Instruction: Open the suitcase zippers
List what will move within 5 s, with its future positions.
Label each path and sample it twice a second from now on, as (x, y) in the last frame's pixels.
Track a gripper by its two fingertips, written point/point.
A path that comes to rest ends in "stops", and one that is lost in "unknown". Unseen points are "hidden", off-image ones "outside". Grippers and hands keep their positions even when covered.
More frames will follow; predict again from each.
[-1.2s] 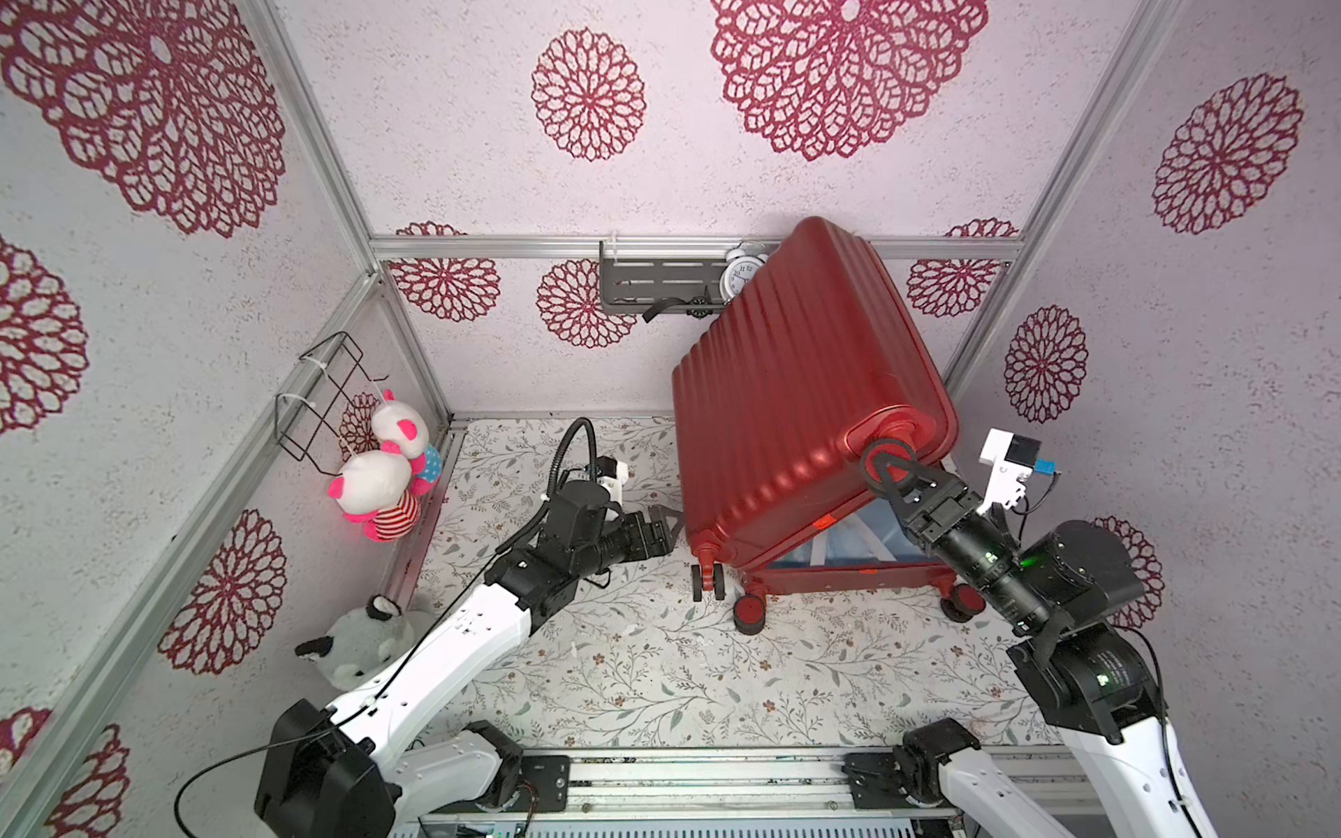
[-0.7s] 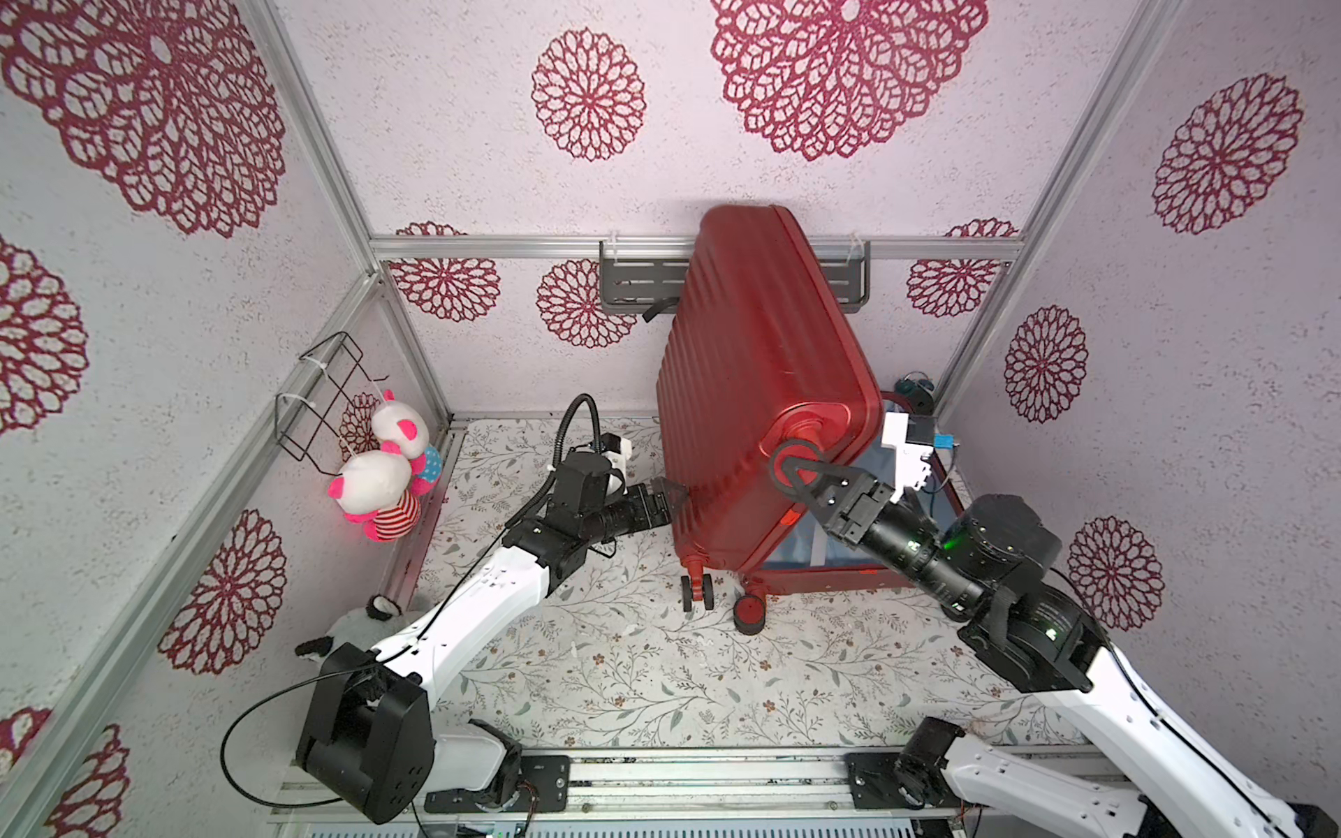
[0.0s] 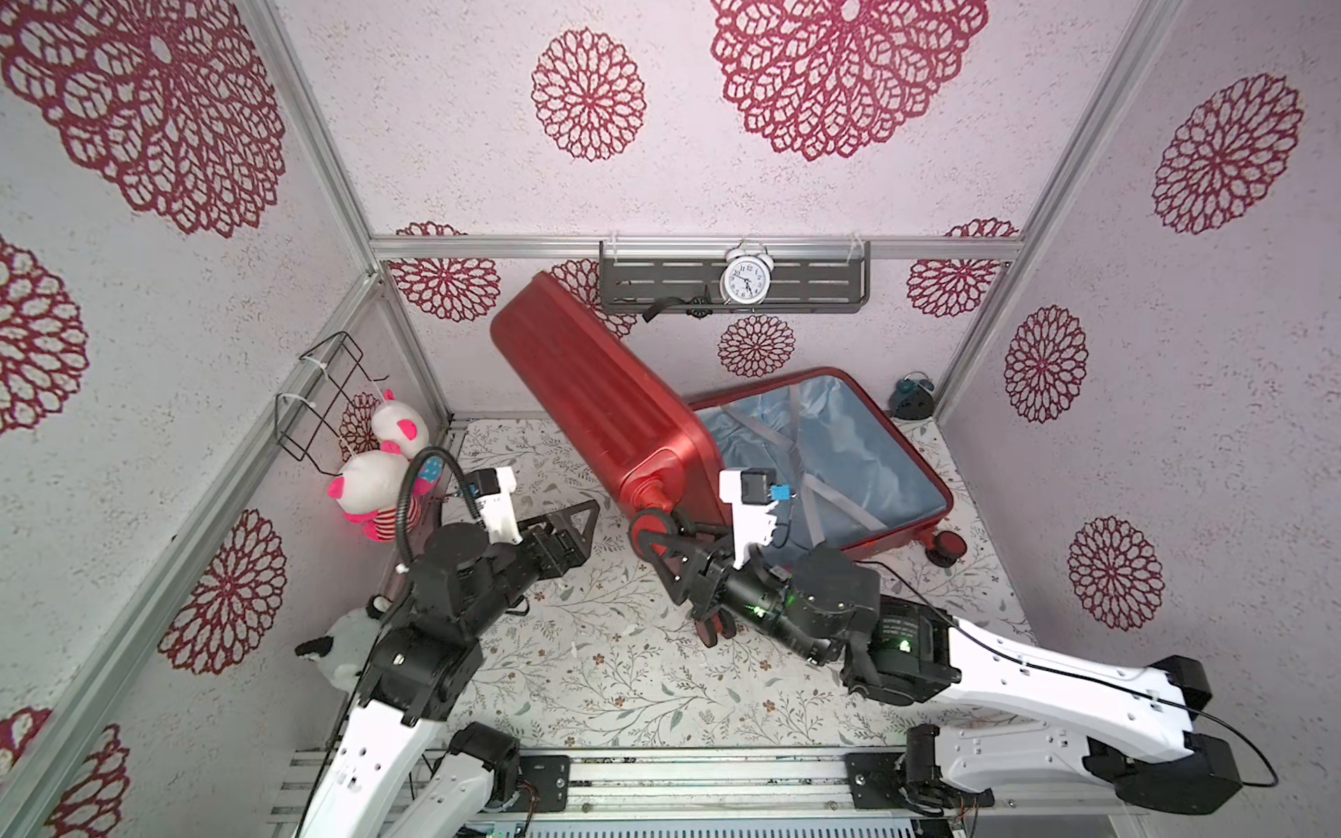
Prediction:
red hard-shell suitcase: (723, 459) (698, 492) (698, 494) stops
robot's left gripper: (556, 516)/(597, 504) (454, 559)/(504, 546) (449, 577)/(503, 561) (451, 580)/(505, 563) (482, 582)/(534, 565) (554, 610)/(597, 595) (614, 617)/(661, 612) (604, 605)/(648, 593) (595, 603)/(639, 588) (580, 598)/(623, 580) (575, 591)/(612, 571)
robot's right gripper: (643, 530)/(666, 521) (559, 615)/(587, 596) (515, 655)/(544, 637) (505, 669)/(545, 641) (562, 659)/(606, 620) (715, 538)/(753, 530) (794, 515)/(817, 516) (791, 526)/(817, 524) (786, 548)/(814, 545) (774, 569)/(801, 565) (751, 573)/(780, 567)

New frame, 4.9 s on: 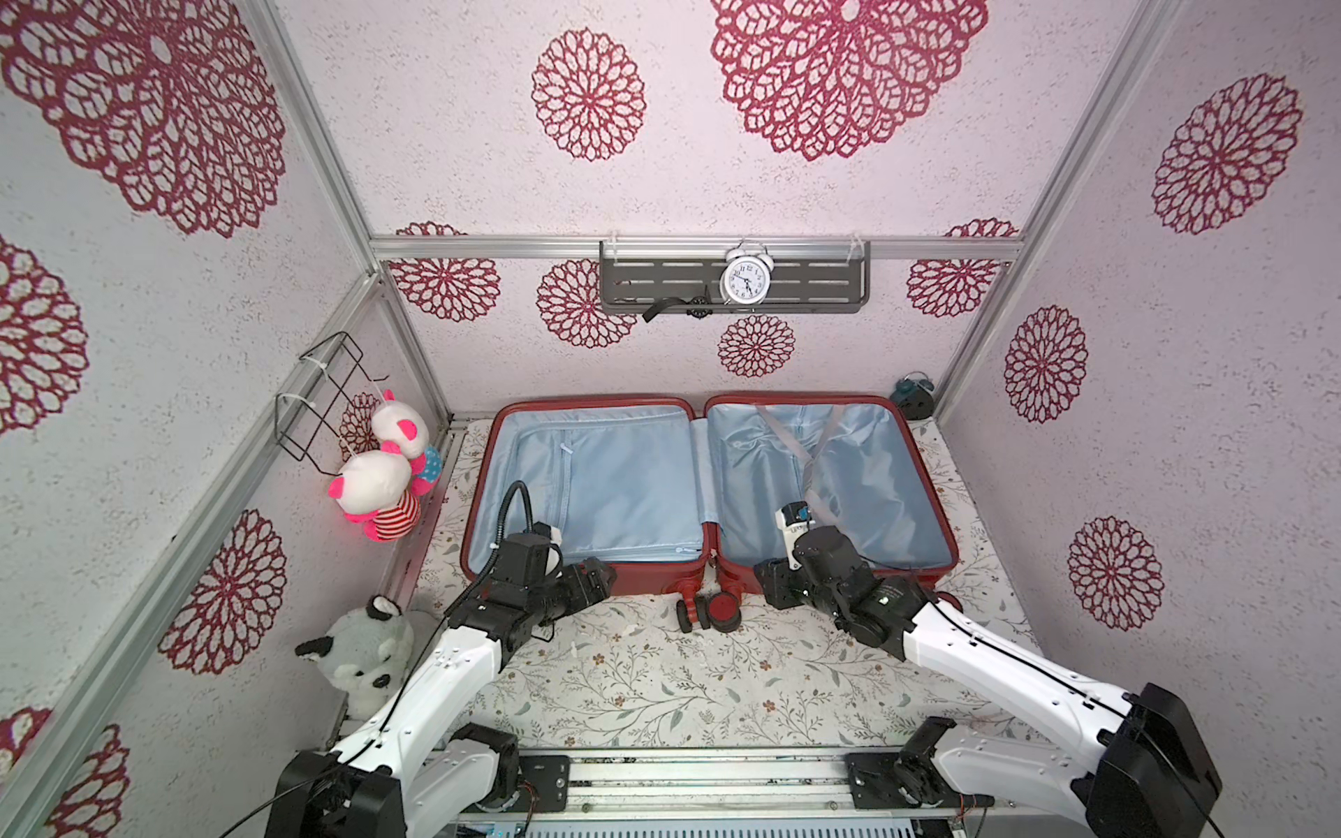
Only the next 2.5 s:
robot's left gripper: (574, 593)/(613, 573) (554, 554)/(600, 536) (486, 546)/(544, 525) (445, 538)/(500, 517) (457, 517)/(511, 503) (456, 513)/(509, 499)
robot's right gripper: (756, 574)/(783, 569) (757, 575)/(809, 563) (850, 547)/(912, 551) (908, 538)/(963, 562) (900, 522)/(956, 540) (890, 508)/(946, 523)

